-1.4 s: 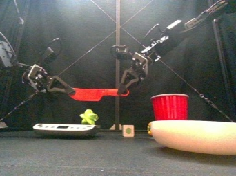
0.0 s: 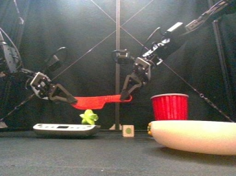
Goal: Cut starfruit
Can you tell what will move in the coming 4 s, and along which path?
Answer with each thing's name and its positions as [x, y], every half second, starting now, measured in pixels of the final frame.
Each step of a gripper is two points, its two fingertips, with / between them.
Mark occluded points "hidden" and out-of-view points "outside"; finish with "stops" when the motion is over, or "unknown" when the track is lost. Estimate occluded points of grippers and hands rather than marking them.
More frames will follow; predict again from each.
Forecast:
red plastic knife: [97, 102] [97, 105] [97, 108] [95, 110] [95, 111] [95, 113] [94, 115] [94, 116] [94, 117]
green starfruit half: [89, 117] [89, 117] [89, 118] [89, 118] [88, 117] [86, 117] [85, 120] [82, 126] [81, 130]
left gripper: [77, 101]/[74, 103] [78, 105]/[75, 107] [76, 108]/[73, 109] [74, 109]/[72, 111] [74, 111]/[71, 113] [73, 113]/[71, 114] [73, 114]/[70, 116] [72, 116]/[69, 117] [72, 116]/[69, 118]
right gripper: [122, 100]/[125, 100] [122, 101]/[125, 102] [121, 105]/[124, 105] [119, 108]/[122, 108] [119, 110]/[122, 110] [118, 112]/[121, 112] [118, 114]/[121, 114] [117, 117]/[120, 116] [117, 118]/[120, 118]

